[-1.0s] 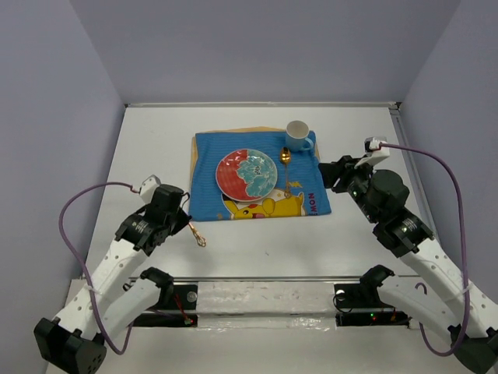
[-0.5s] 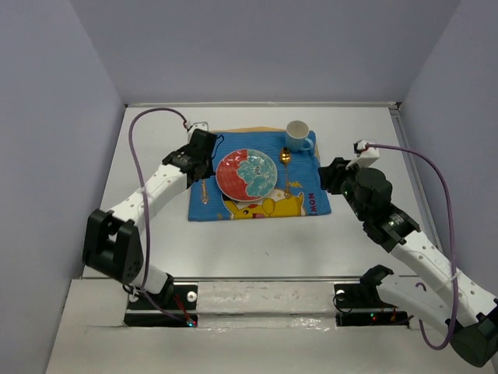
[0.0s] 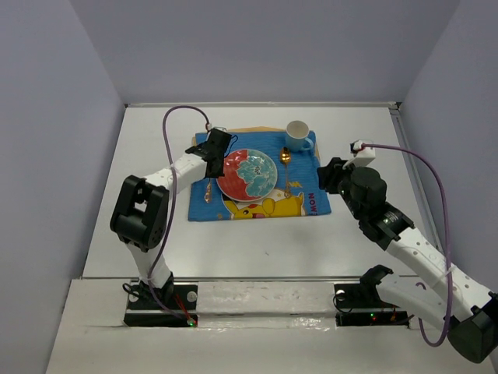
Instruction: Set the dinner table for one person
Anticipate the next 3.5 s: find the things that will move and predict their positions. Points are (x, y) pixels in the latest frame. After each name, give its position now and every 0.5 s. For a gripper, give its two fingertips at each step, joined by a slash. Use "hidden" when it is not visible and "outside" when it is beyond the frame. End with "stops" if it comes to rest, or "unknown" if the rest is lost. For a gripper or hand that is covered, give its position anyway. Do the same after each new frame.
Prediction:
robot's left gripper: (212, 173)/(212, 173) (211, 173)/(211, 173) (212, 175)/(212, 175) (211, 176)/(211, 176) (206, 177)/(214, 177) (190, 153)/(211, 150) (165, 133)/(194, 129) (153, 144)/(183, 143)
robot's right gripper: (320, 167)/(330, 167) (318, 167)/(329, 167) (318, 167)/(329, 167) (318, 168)/(329, 168) (318, 168)/(329, 168) (318, 168)/(329, 168) (317, 165)/(338, 165) (348, 153)/(374, 154)

